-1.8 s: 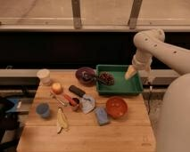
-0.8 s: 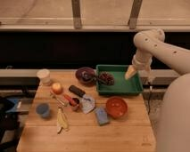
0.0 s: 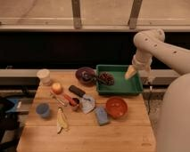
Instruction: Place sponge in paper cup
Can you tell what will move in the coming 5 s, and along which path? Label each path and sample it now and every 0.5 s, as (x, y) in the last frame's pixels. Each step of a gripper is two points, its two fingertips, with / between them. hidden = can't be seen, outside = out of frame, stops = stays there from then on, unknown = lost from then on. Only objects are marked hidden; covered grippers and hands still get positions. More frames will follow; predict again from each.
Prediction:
red bowl: (117, 107) (117, 107) (117, 107) (117, 107) (117, 107) (117, 107) (117, 107) (117, 107) (118, 108) (120, 109) (120, 109)
robot's right gripper: (129, 78)/(149, 74) (126, 80)/(144, 75) (113, 86)/(130, 79) (101, 94)/(117, 86) (95, 100)/(111, 90) (90, 106)/(105, 95) (83, 113)/(98, 103) (87, 115)/(101, 105) (92, 112)/(107, 103) (95, 113)/(110, 105) (98, 114)/(107, 108)

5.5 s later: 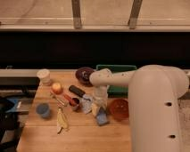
blue sponge: (101, 117) (100, 109) (92, 91) (84, 74) (81, 70) (80, 70) (73, 68) (64, 65) (57, 64) (53, 64) (47, 64)
robot's right gripper: (100, 112)/(101, 111) (99, 104)/(100, 103) (96, 84)/(97, 83) (86, 69)/(87, 69) (83, 65)/(84, 65) (83, 66)/(84, 65) (73, 63)/(74, 62) (65, 61)/(65, 60) (58, 59)/(59, 59) (55, 60)/(55, 59) (49, 60)/(49, 59)

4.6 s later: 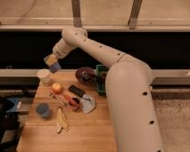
blue sponge: (53, 64) (46, 64) (43, 65) (41, 65) (40, 65) (39, 66) (38, 66) (39, 68) (40, 69) stops
robot's right gripper: (54, 60)/(54, 59) (47, 60)/(48, 59) (45, 61)/(46, 60) (41, 60)/(42, 59) (41, 60)/(42, 60) (40, 61)/(41, 60) (40, 61)/(40, 61) (40, 64)/(40, 63) (41, 65)/(42, 64) (42, 64)/(43, 63) (42, 64)/(43, 63)

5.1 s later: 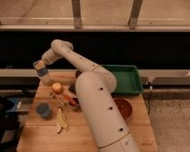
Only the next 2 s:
blue sponge: (41, 69) (41, 69) (41, 69) (43, 72) (44, 74)
robot's right gripper: (42, 64)/(43, 63) (41, 65)/(44, 63) (39, 68)/(46, 60) (38, 69)/(48, 58) (38, 69)/(48, 58)

